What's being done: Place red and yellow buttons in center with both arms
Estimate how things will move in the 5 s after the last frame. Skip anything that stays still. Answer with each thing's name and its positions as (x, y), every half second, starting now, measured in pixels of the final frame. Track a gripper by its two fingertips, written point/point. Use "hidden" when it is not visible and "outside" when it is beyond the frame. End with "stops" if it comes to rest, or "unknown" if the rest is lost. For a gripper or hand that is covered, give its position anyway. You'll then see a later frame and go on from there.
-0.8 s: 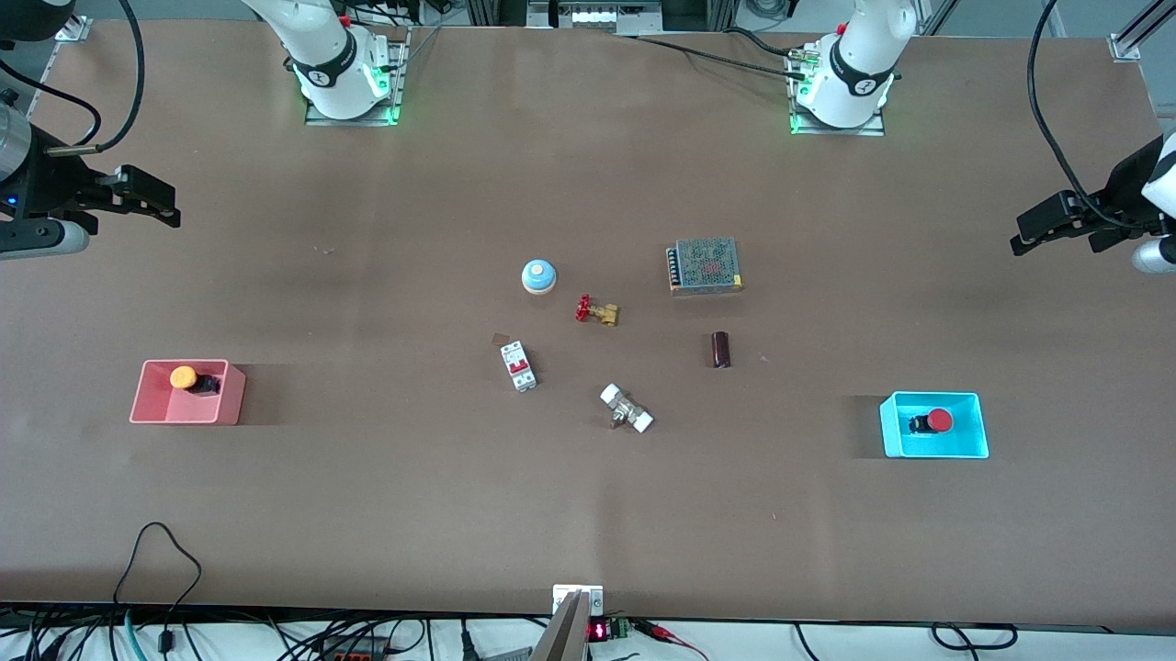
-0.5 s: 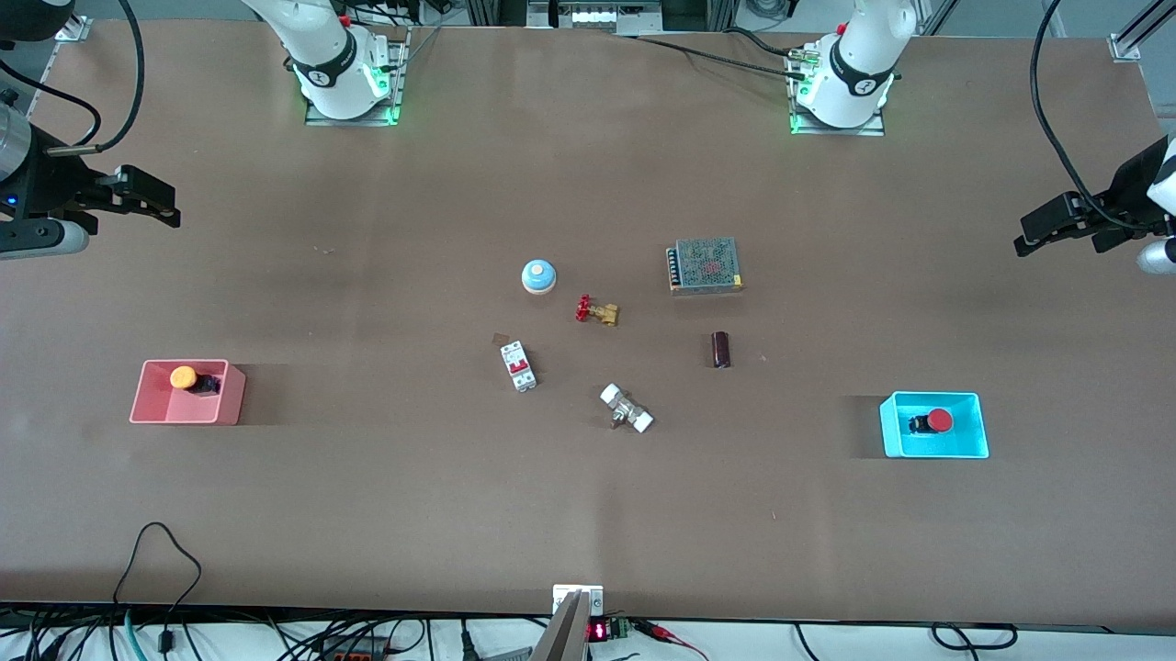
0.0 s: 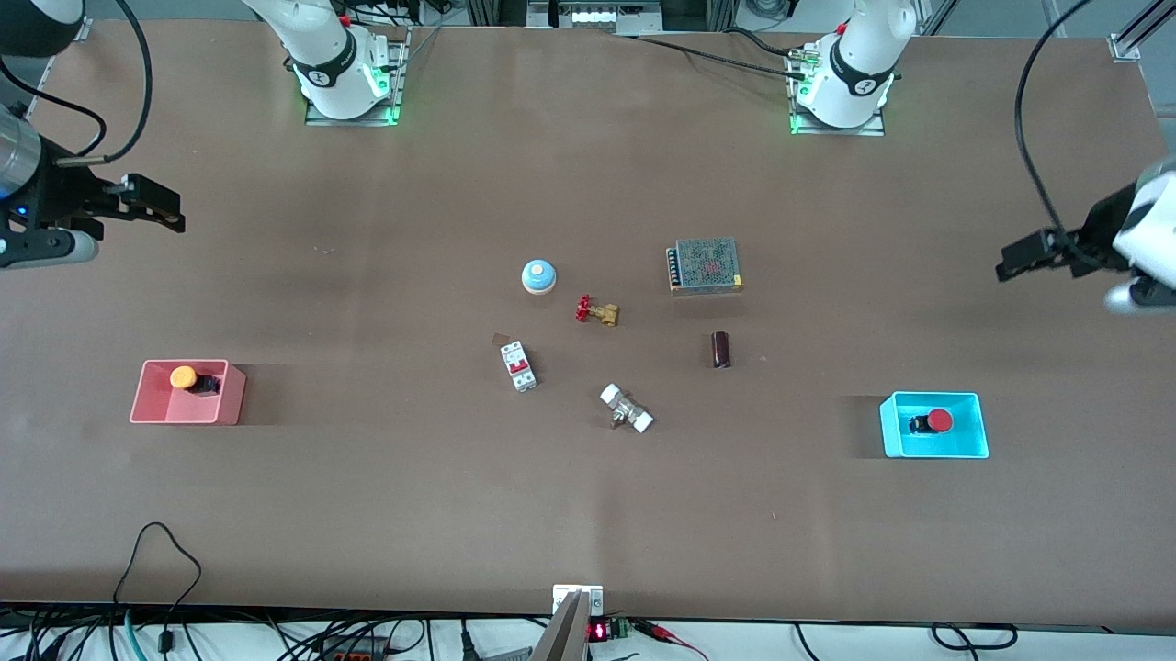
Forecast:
yellow push button: (193, 380) (193, 380) (193, 380) (193, 380) (193, 380) (193, 380) (193, 380) (193, 380) (193, 380) (190, 381) (167, 356)
red push button: (932, 422) (932, 422) (932, 422) (932, 422) (932, 422) (932, 422) (932, 422) (932, 422) (933, 420) (942, 416) (933, 383)
robot's left gripper: (1000, 274)/(1068, 271) (955, 356)/(1014, 353) (937, 413)/(990, 409) (919, 422)/(970, 421) (916, 431)/(967, 432) (916, 429)/(965, 429) (911, 428)/(958, 428) (912, 427)/(948, 427) (918, 428)/(940, 428) (923, 422)/(945, 422) (935, 398)/(959, 399)
robot's right gripper: (104, 232)/(178, 225) (116, 264)/(187, 258) (102, 330)/(172, 328) (111, 378)/(173, 376) (128, 379)/(186, 376) (139, 378)/(195, 374) (156, 381)/(208, 376) (162, 383)/(208, 378) (172, 383)/(204, 379) (178, 383)/(200, 380) (142, 366)/(166, 362)

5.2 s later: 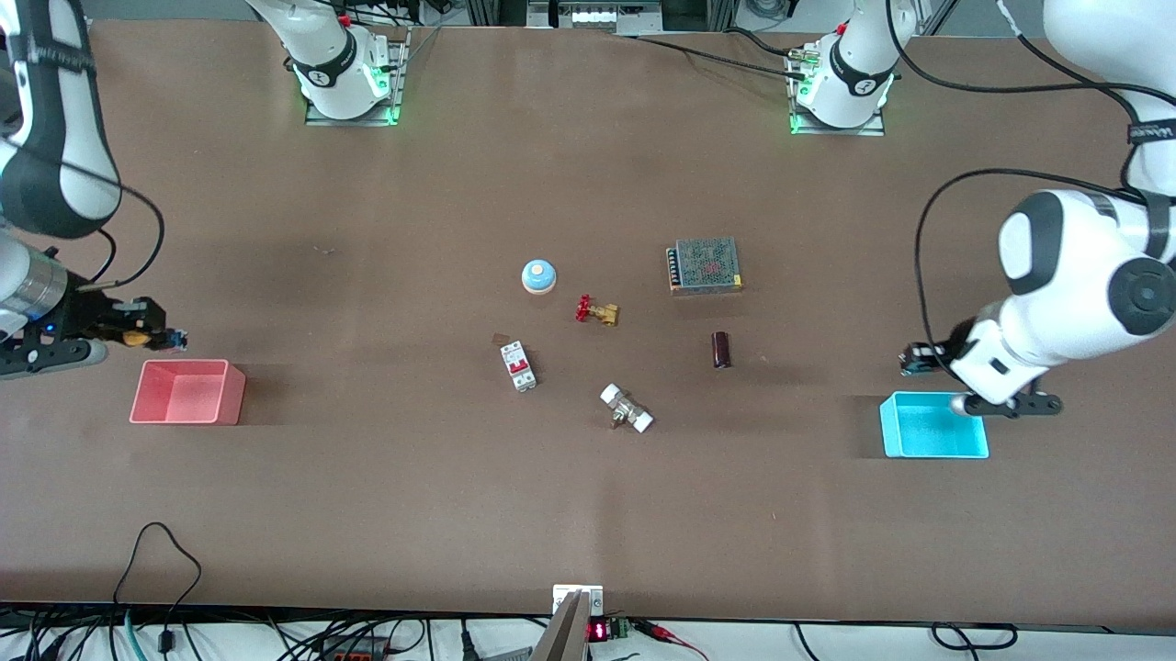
yellow push button: (153, 336) (257, 330) (335, 334) (370, 338) stops
red push button: (922, 360) (850, 320) (816, 309) (805, 310) stops
robot's left gripper: (904, 364)/(928, 364) (814, 314)/(836, 313) (795, 315)/(815, 315) (793, 319)/(812, 319) (788, 322)/(814, 321) (810, 322)/(861, 321) (926, 337)/(984, 333) (970, 307)/(1036, 303) (992, 290)/(1060, 285) (1023, 259)/(1097, 257) (1018, 253)/(1091, 253)
robot's right gripper: (136, 340)/(162, 335) (271, 325)/(296, 324) (323, 337)/(346, 337) (354, 339)/(375, 338) (357, 346)/(379, 345) (351, 346)/(381, 345) (322, 356)/(374, 357) (218, 302)/(281, 306) (89, 246)/(158, 260) (100, 244)/(171, 254) (99, 236)/(170, 245)

